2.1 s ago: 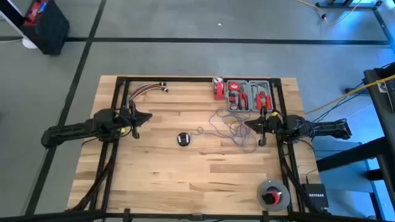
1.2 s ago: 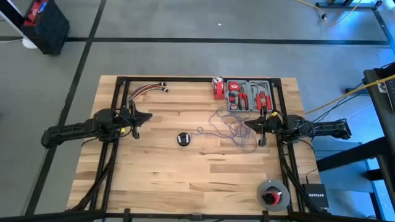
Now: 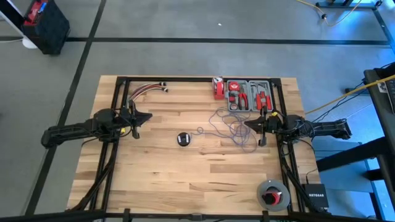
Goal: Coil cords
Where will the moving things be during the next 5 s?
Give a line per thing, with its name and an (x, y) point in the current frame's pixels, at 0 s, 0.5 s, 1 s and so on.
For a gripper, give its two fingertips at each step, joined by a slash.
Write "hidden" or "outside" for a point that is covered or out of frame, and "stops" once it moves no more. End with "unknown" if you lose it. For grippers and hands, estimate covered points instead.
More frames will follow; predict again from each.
robot's left gripper: (153, 116)/(153, 117) (153, 116)/(153, 117) (153, 116)/(153, 117) (153, 116)/(153, 117) (153, 116)/(153, 117) (153, 116)/(153, 117) (153, 116)/(153, 117) (153, 115)/(153, 116) (149, 110)/(149, 110) (162, 118)/(162, 119) (174, 127)/(174, 128)
robot's right gripper: (244, 124)/(244, 123) (244, 124)/(244, 123) (244, 124)/(244, 123) (244, 124)/(244, 123) (244, 124)/(244, 123) (244, 124)/(244, 123) (244, 124)/(244, 123) (245, 123)/(245, 123) (250, 112)/(250, 111) (233, 117)/(234, 110) (203, 137)/(202, 129)

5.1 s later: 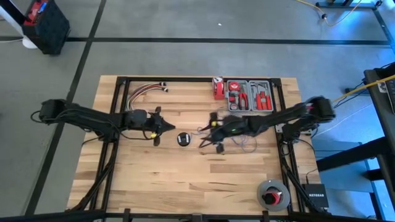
small black spool: (183, 139) (183, 139) (183, 139) (183, 138) (186, 140) (188, 141) (189, 141) (189, 141) (189, 141) (190, 136) (190, 130)
robot's left gripper: (175, 128)/(175, 129) (176, 133)/(176, 134) (177, 134)/(177, 135) (180, 133)/(180, 133) (182, 137)/(182, 138) (183, 136)/(183, 138) (186, 135)/(186, 139) (187, 135)/(186, 139) (188, 136)/(188, 138) (187, 135)/(187, 135) (187, 127)/(187, 127)
robot's right gripper: (200, 139)/(198, 132) (190, 144)/(188, 138) (187, 141)/(185, 136) (186, 135)/(186, 135) (194, 138)/(194, 138) (193, 139)/(193, 139) (194, 138)/(194, 138) (194, 138)/(194, 138) (194, 139)/(194, 138) (206, 137)/(206, 132) (200, 136)/(201, 131)

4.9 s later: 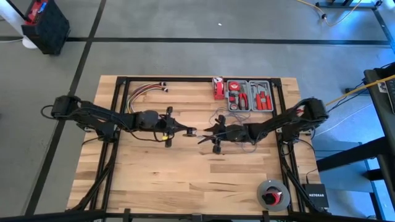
small black spool: (190, 132) (190, 128) (189, 124) (189, 119) (189, 116) (189, 117) (190, 115) (189, 115) (189, 116) (189, 116) (191, 113)
robot's left gripper: (187, 128)/(187, 128) (187, 125)/(187, 125) (186, 124)/(186, 124) (188, 109)/(188, 109) (185, 114)/(185, 114) (185, 114)/(185, 114) (186, 113)/(186, 113) (185, 112)/(185, 112) (185, 112)/(185, 112) (185, 113)/(185, 113) (188, 110)/(188, 110)
robot's right gripper: (202, 135)/(203, 131) (204, 136)/(205, 131) (209, 136)/(209, 135) (212, 143)/(212, 143) (210, 142)/(211, 137) (202, 134)/(206, 127) (202, 130)/(204, 125) (203, 130)/(205, 125) (203, 124)/(206, 119) (201, 123)/(201, 122) (195, 126)/(195, 126)

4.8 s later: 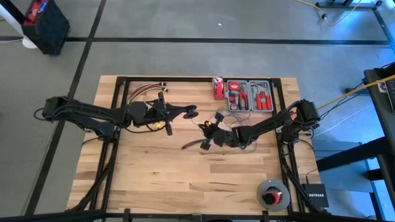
small black spool: (191, 112) (191, 114) (192, 116) (192, 119) (192, 123) (192, 125) (192, 127) (192, 127) stops
robot's left gripper: (186, 110)/(186, 110) (189, 106)/(189, 106) (188, 110)/(188, 110) (188, 117)/(188, 117) (189, 119)/(189, 119) (189, 122)/(189, 122) (190, 123)/(190, 123) (190, 125)/(190, 125) stops
robot's right gripper: (199, 125)/(199, 124) (190, 129)/(190, 129) (201, 113)/(201, 113) (209, 122)/(209, 122) (196, 130)/(197, 128) (217, 125)/(220, 120) (205, 126)/(206, 117) (196, 123)/(197, 115) (195, 122)/(196, 121) (202, 129)/(202, 125) (199, 127)/(199, 122)

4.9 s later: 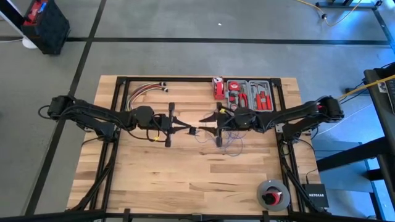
small black spool: (193, 131) (193, 130) (195, 127) (198, 123) (202, 117) (205, 108) (207, 103) (208, 108) (206, 108) stops
robot's left gripper: (191, 127)/(191, 127) (191, 125)/(191, 125) (191, 125)/(191, 125) (191, 125)/(191, 125) (191, 119)/(191, 124) (208, 120)/(208, 125) (209, 121)/(209, 123) (191, 107)/(191, 107) (194, 113)/(194, 113) (211, 122)/(211, 122) (209, 124)/(209, 124)
robot's right gripper: (199, 127)/(199, 122) (201, 129)/(201, 124) (198, 127)/(198, 121) (198, 125)/(198, 124) (212, 110)/(212, 110) (213, 102)/(213, 102) (213, 102)/(213, 102) (214, 109)/(214, 109) (212, 107)/(212, 107) (209, 106)/(210, 106) (209, 107)/(209, 107)

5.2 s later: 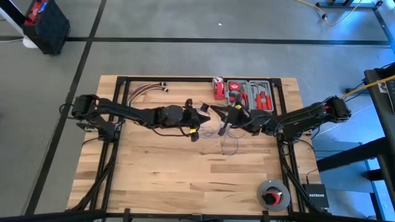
small black spool: (204, 107) (206, 99) (206, 105) (207, 113) (207, 112) (207, 108) (207, 103) (215, 99) (218, 102) (220, 101) (220, 104)
robot's left gripper: (209, 123)/(209, 123) (209, 123)/(209, 123) (205, 123)/(205, 123) (188, 107)/(188, 107) (197, 123)/(197, 123) (208, 124)/(208, 124) (206, 125)/(206, 125) (204, 127)/(204, 127) (193, 132)/(193, 132) (185, 129)/(185, 134) (194, 117)/(195, 124)
robot's right gripper: (211, 104)/(211, 104) (214, 96)/(214, 96) (213, 98)/(213, 98) (214, 117)/(214, 117) (208, 109)/(208, 109) (202, 108)/(202, 108) (215, 98)/(215, 98) (222, 97)/(222, 97) (225, 100)/(225, 100) (227, 99)/(227, 99) (222, 103)/(223, 103)

